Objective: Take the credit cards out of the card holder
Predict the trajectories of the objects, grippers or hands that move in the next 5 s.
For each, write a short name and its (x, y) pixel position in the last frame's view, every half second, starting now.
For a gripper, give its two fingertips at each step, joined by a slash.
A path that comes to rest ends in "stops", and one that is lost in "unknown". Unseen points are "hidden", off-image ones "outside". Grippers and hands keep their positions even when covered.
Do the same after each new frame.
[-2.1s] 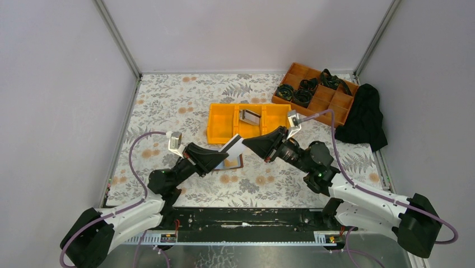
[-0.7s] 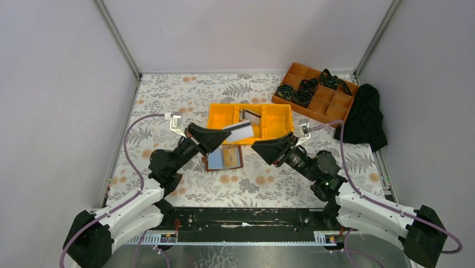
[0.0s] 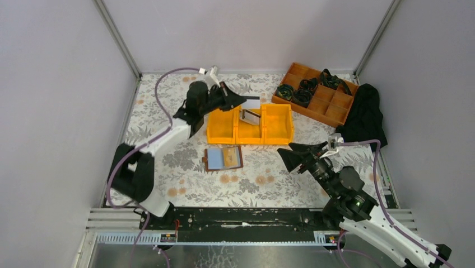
white card with black stripe: (251, 102) (251, 110) (250, 117) stops
robot's left gripper: (244, 97)/(244, 97) (243, 99)/(243, 99) (246, 108)/(246, 108) (248, 107)/(249, 107) (243, 105)/(251, 104) (231, 105)/(243, 104) (228, 145)/(228, 145) (216, 151)/(218, 151) (218, 156)/(218, 156) (226, 164)/(226, 164) (226, 158)/(236, 157)
robot's right gripper: (279, 148)/(290, 143) (278, 151)/(291, 146) (275, 151)/(288, 147) (275, 151)/(288, 146) (275, 151)/(288, 146) (268, 154)/(282, 150) (248, 159)/(257, 156) (230, 156)/(231, 155) (230, 160)/(231, 160) (242, 166)/(243, 166) (242, 161)/(248, 159)

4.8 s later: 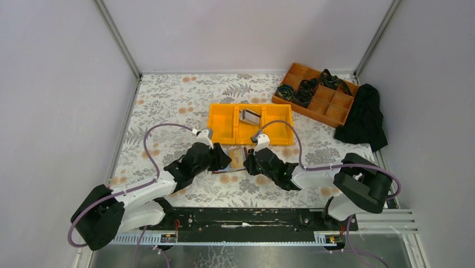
robot's left gripper: (223, 159)/(231, 159) (225, 163)/(232, 161) (230, 162)/(235, 159) (225, 161)/(231, 158) (225, 156)/(231, 154) (225, 157)/(231, 154) (225, 158)/(232, 155) (228, 158)/(234, 154) (230, 160)/(234, 156) stops

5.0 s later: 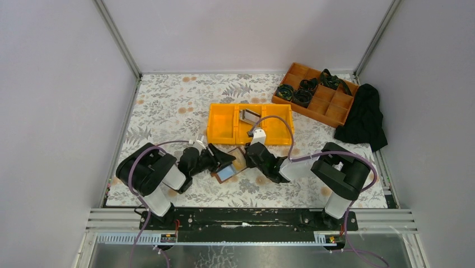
gold card: (237, 159) (235, 158) (234, 160) (235, 164) (234, 165) (234, 165) (233, 165) (230, 164) stops
robot's right gripper: (244, 156)/(246, 156) (242, 160)/(244, 160) (242, 161)/(244, 161) (246, 163)/(248, 163) (240, 167)/(242, 166) (239, 168)/(241, 167) (240, 168)/(242, 168) (242, 169)/(244, 169) (234, 162)/(235, 161) (234, 167)/(235, 166) (235, 168)/(236, 168)

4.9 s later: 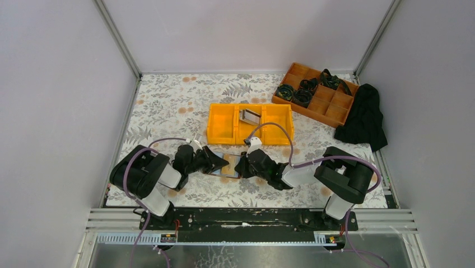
gold card: (229, 164) (226, 164) (223, 163) (219, 160) (216, 152) (221, 152) (226, 152) (229, 153) (232, 154) (236, 155) (240, 154)
robot's left gripper: (227, 162)/(228, 161) (223, 161)/(225, 160) (220, 159)/(221, 158) (217, 158)/(217, 158) (210, 147)/(210, 147) (216, 151)/(216, 151) (223, 149)/(223, 149) (224, 150)/(224, 150) (227, 150)/(227, 150) (230, 154)/(230, 154) (232, 156)/(232, 156)
robot's right gripper: (235, 168)/(236, 168) (235, 168)/(236, 168) (234, 168)/(235, 167) (233, 167)/(234, 167) (234, 167)/(235, 167) (239, 164)/(250, 160) (232, 167)/(239, 163) (232, 165)/(237, 160) (234, 164)/(234, 164) (245, 161)/(245, 161) (247, 158)/(247, 158)

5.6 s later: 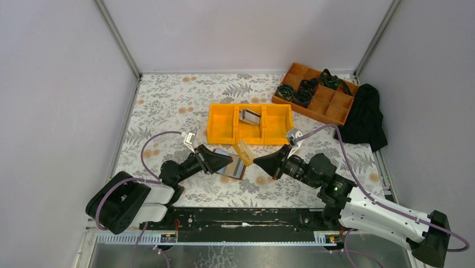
gold card: (244, 153) (241, 167) (242, 167) (243, 166) (244, 161) (247, 146) (245, 118) (253, 109) (253, 113) stops
robot's left gripper: (232, 156)/(232, 158) (234, 151)/(233, 156) (234, 154)/(234, 156) (234, 156)/(234, 158) (235, 158)/(235, 158) (236, 141)/(236, 141) (235, 115)/(235, 115) (246, 103)/(246, 103) (249, 107)/(249, 107) stops
robot's right gripper: (254, 159)/(254, 159) (253, 172)/(253, 172) (253, 172)/(253, 172) (253, 170)/(253, 170) (254, 169)/(254, 169) (279, 157)/(283, 152) (275, 160)/(280, 158) (276, 161)/(279, 159) (281, 162)/(285, 160) stops

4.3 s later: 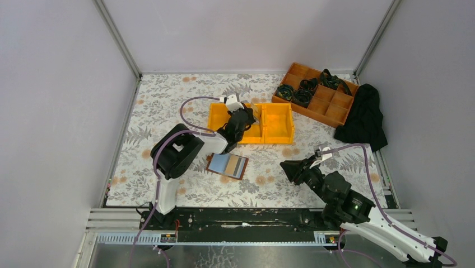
robot's left gripper: (249, 107)/(249, 107) (249, 109)/(249, 109) (248, 109)/(249, 109) (241, 108)/(246, 107) (234, 104)/(239, 102) (227, 117)/(233, 116) (206, 142)/(216, 139) (211, 151)/(211, 151) (213, 162)/(213, 162) (222, 165)/(222, 165) (227, 170)/(227, 170)
robot's right gripper: (281, 163)/(285, 161) (280, 163)/(284, 161) (280, 163)/(284, 161) (279, 163)/(283, 161) (272, 165)/(279, 162) (251, 172)/(265, 164) (231, 170)/(245, 160) (224, 166)/(232, 161) (228, 168)/(228, 168) (242, 174)/(242, 174) (244, 167)/(249, 164)

